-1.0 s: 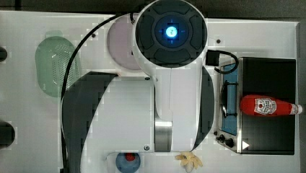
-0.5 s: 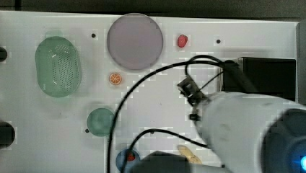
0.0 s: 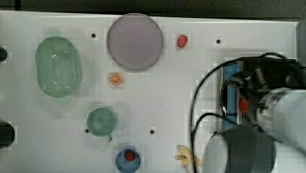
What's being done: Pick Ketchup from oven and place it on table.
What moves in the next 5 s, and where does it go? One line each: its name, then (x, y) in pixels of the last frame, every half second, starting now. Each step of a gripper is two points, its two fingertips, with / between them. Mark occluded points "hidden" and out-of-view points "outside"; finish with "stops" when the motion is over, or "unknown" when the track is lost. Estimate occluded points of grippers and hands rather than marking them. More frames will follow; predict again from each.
red ketchup bottle: (270, 106) (270, 106) (270, 106) (269, 106) (240, 88) (180, 52) (163, 69) (175, 82) hidden hidden (177, 98)
gripper: (254, 114)/(240, 83) (278, 123)/(273, 95) (266, 119)/(266, 95) (263, 113)/(262, 95) (260, 103)/(256, 84) (171, 63)/(158, 46) (148, 93)/(137, 81) (169, 102)/(160, 90) (174, 109)/(163, 93) (171, 97)/(159, 77) (184, 94)/(163, 62)

